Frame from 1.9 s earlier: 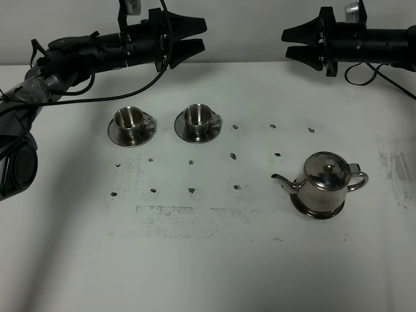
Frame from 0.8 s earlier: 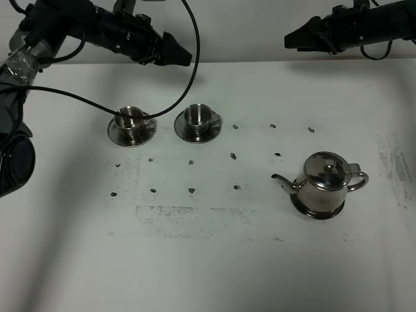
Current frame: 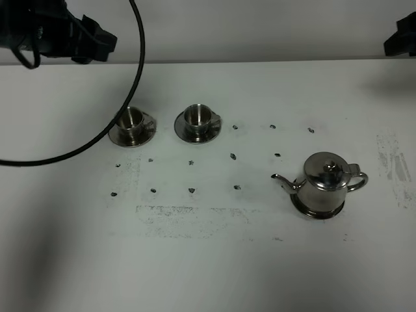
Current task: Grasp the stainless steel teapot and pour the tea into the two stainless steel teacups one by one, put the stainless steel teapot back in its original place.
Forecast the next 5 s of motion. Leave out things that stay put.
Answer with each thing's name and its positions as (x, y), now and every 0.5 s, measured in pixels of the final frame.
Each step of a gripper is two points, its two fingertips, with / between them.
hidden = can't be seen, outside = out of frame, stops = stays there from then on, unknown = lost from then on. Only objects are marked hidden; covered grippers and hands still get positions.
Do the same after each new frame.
left gripper: (116, 42)/(107, 57) (38, 86)/(34, 112) outside outside outside outside outside outside outside outside outside
right gripper: (384, 47)/(386, 53) (411, 60)/(413, 68) (397, 76)/(405, 87) (392, 82)/(402, 96) (387, 84)/(398, 100) (387, 82)/(398, 97) (369, 101)/(375, 112) (351, 122)/(358, 131) (343, 144)/(353, 154) (342, 166)/(351, 179) (339, 180)/(351, 198)

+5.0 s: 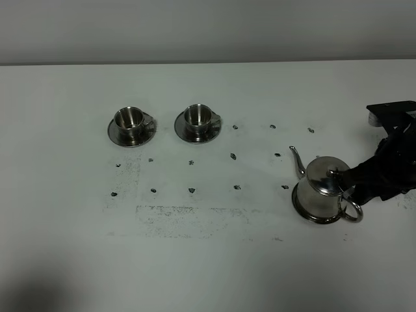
stainless steel teapot: (324, 187) (324, 187) (324, 187) (324, 187) (324, 187) (324, 187) (325, 185) (326, 183) (332, 169) (323, 120) (272, 89)
right gripper: (339, 180)/(351, 198) (370, 173)/(382, 188) (358, 186)/(366, 196) (346, 194)/(354, 202) (340, 199)/(348, 205) (341, 204)/(350, 205) (343, 207)/(354, 205) (345, 204)/(352, 201) (354, 190)/(361, 186) (353, 141)/(359, 135) (299, 102)/(303, 96)

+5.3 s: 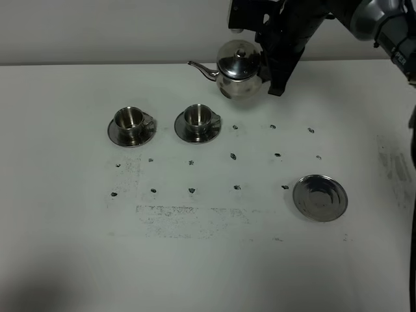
stainless steel teapot: (238, 70) (207, 67) (186, 70) (174, 72) (169, 71) (168, 76) (169, 79) (169, 78) (168, 75) (168, 75) (166, 72)
right gripper: (263, 77)/(265, 71) (233, 70)/(235, 64) (212, 69)/(213, 63) (200, 69)/(200, 63) (194, 68)/(194, 62) (192, 71)/(191, 65) (192, 73)/(191, 67) (192, 71)/(191, 65) (192, 67)/(190, 61) (192, 66)/(190, 60) (189, 63)/(187, 57)

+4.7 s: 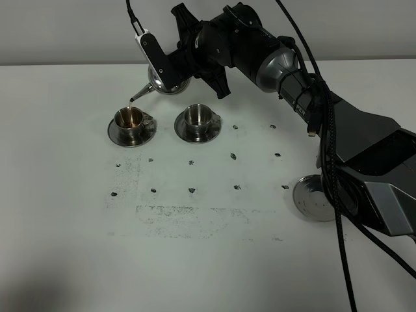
right gripper: (192, 66)/(190, 60) (188, 61)/(186, 55) (188, 60)/(186, 55) (186, 65)/(183, 60) (184, 68)/(182, 62) (185, 69)/(182, 64) (185, 68)/(183, 63) (185, 66)/(183, 61) (184, 65)/(181, 60) (184, 65)/(181, 60) (184, 69)/(181, 63)

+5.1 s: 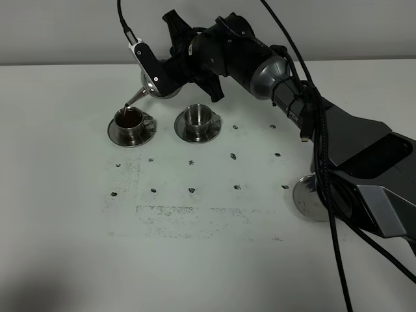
stainless steel teapot: (161, 79) (166, 78) (161, 49) (147, 109) (160, 138) (167, 137) (178, 107) (237, 85) (236, 76) (238, 74) (233, 76)
right gripper: (184, 70)/(181, 64) (191, 71)/(189, 65) (189, 49)/(190, 42) (177, 125)/(181, 119) (182, 164)/(189, 161) (190, 161)/(198, 157) (204, 131)/(210, 127) (265, 89)/(266, 83) (261, 69)/(261, 63) (262, 66)/(260, 60) (256, 66)/(253, 60)

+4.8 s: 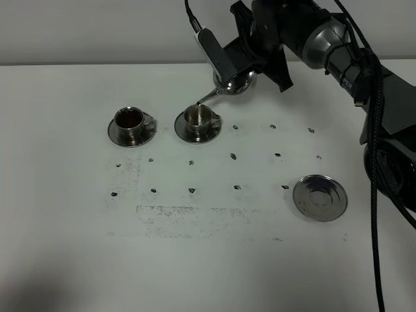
stainless steel teapot: (233, 75) (233, 77) (234, 76) (233, 75) (233, 73) (233, 71) (233, 70) (233, 70) (230, 72) (230, 60) (236, 75)
right gripper: (256, 66)/(254, 60) (255, 66)/(252, 60) (255, 64)/(252, 58) (254, 62)/(251, 57) (254, 60)/(250, 55) (254, 59)/(250, 54) (254, 58)/(251, 53) (254, 58)/(251, 52) (252, 60)/(249, 55) (256, 53)/(254, 47) (264, 80)/(265, 73)

